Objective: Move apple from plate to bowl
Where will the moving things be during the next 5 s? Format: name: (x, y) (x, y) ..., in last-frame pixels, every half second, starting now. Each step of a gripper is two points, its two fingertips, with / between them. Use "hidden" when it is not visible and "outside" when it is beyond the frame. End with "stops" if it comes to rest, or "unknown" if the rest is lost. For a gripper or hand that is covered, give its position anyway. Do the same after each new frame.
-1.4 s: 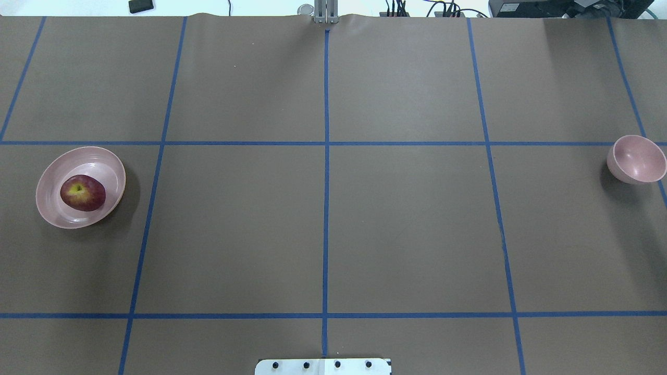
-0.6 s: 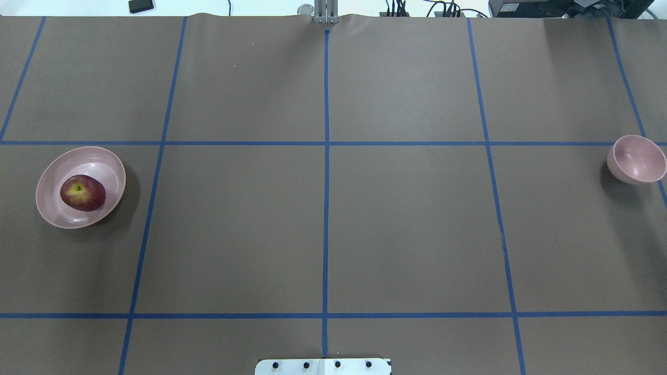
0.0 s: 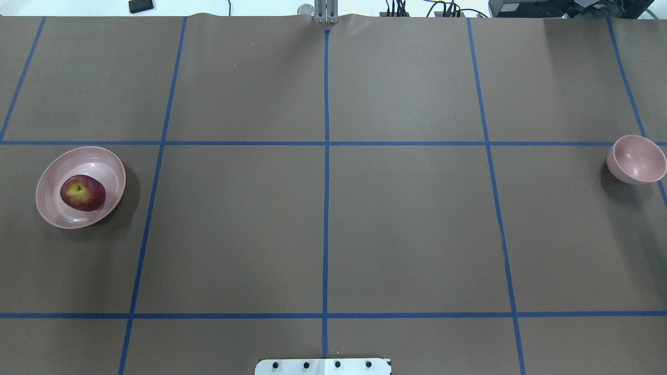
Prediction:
small pink bowl: (637, 159) (637, 159) (637, 159) (637, 159) (637, 159) (637, 159) (637, 159) (633, 162) (606, 128) (552, 95) (484, 92)
robot's left gripper: outside outside outside outside outside outside outside outside outside outside outside/(19, 124)
robot's right gripper: outside outside outside outside (666, 145)/outside (651, 160)/outside (648, 164)/outside (653, 160)/(654, 160) (625, 133)/(627, 133) (569, 100)/(570, 100) (502, 100)/(503, 101)

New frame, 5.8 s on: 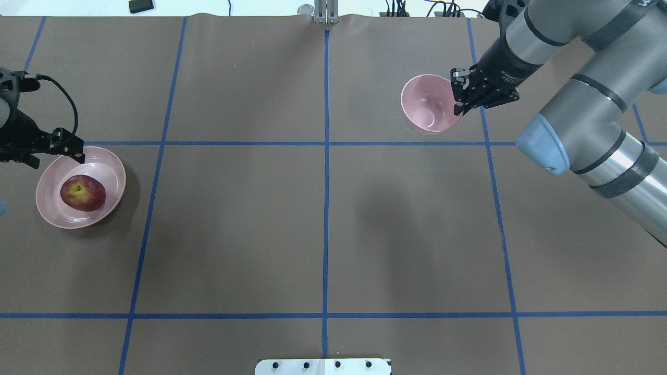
small pink bowl: (430, 103) (418, 111) (402, 118) (390, 128) (388, 129) (387, 131) (374, 143) (350, 150) (328, 155) stops
red apple: (82, 193) (82, 193) (80, 194) (79, 195) (77, 197) (71, 205) (92, 190) (120, 170) (147, 154) (182, 148) (245, 142)
robot's left gripper: (38, 164)/(80, 160) (52, 179)/(94, 176) (57, 186)/(98, 184) (62, 190)/(101, 188) (60, 196)/(98, 194) (57, 206)/(93, 204) (72, 192)/(113, 190) (111, 165)/(153, 162) (128, 155)/(170, 151) (161, 151)/(202, 145) (230, 144)/(268, 137)
robot's right gripper: (457, 112)/(459, 112) (444, 119)/(446, 119) (428, 127)/(430, 127) (417, 136)/(418, 137) (416, 137)/(418, 138) (415, 138)/(417, 138) (403, 150)/(405, 150) (368, 155)/(369, 155) (354, 157)/(355, 158) (340, 145)/(367, 148) (377, 113)/(416, 122)

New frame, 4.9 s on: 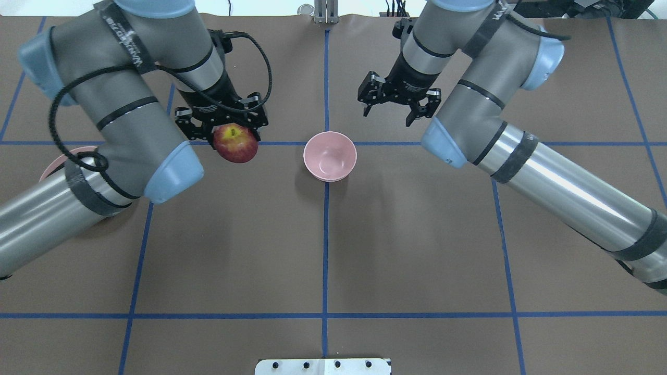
red apple: (236, 143) (296, 139) (322, 146) (329, 151) stops
robot's left gripper: (217, 146)/(255, 139) (282, 141)/(318, 134) (305, 149)/(338, 143) (312, 152)/(345, 147) (312, 153)/(347, 148) (304, 145)/(342, 139) (236, 119)/(276, 118) (108, 103)/(150, 106) outside outside outside
robot's right gripper: (366, 116)/(405, 124) (432, 116)/(472, 120) (475, 114)/(514, 116) (489, 112)/(529, 113) (490, 111)/(530, 112) (498, 104)/(538, 105) (541, 102)/(581, 98) (598, 99)/(639, 99) (644, 105)/outside outside outside

